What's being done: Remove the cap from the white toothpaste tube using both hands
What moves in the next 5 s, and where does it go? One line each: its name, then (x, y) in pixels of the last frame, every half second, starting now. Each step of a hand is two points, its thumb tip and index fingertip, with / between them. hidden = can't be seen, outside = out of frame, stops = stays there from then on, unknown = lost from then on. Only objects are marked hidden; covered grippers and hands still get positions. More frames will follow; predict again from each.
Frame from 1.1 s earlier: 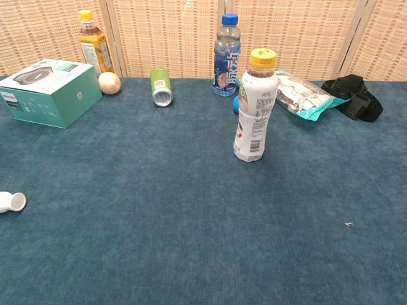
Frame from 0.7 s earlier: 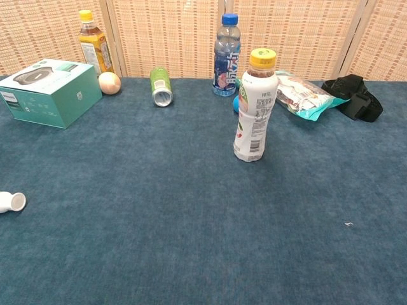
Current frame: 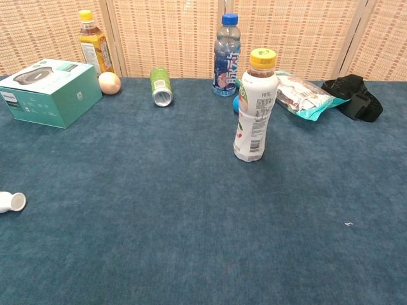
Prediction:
white floral toothpaste tube: (10, 202) (10, 202) (10, 202) (10, 203) (11, 203) (11, 182) (17, 143) (37, 114) (65, 105) (82, 95) (88, 93)
left robot hand: outside outside outside outside outside outside (4, 152)/(4, 128) (36, 122)/(41, 95) (68, 112)/(75, 83) (87, 101)/(95, 73) (95, 99)/(103, 69)
right robot hand: outside outside outside outside outside outside outside (384, 13)/(310, 23) (283, 1)/(200, 30) (211, 3)/(148, 44) (177, 10)/(129, 54)

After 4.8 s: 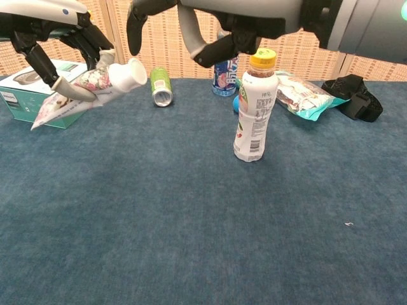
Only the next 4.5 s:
white floral toothpaste tube: (88, 91) (90, 95) (87, 96) (83, 98) (76, 98) (73, 97) (77, 95) (71, 105) (71, 141) (82, 167)
left robot hand: (93, 98)/(102, 69) (97, 101)/(106, 71) (94, 102)/(103, 73) (92, 102)/(100, 74) (90, 101)/(96, 74) (88, 100)/(94, 74) (88, 99)/(94, 71) (81, 109)/(87, 83) (76, 145)/(82, 124) (69, 163)/(92, 147)
right robot hand: (184, 6)/(134, 53) (163, 16)/(118, 58) (162, 28)/(120, 67) (164, 37)/(125, 74) (173, 41)/(134, 77) (182, 45)/(147, 81) (183, 48)/(147, 82) (199, 22)/(157, 59) (272, 4)/(220, 20) outside

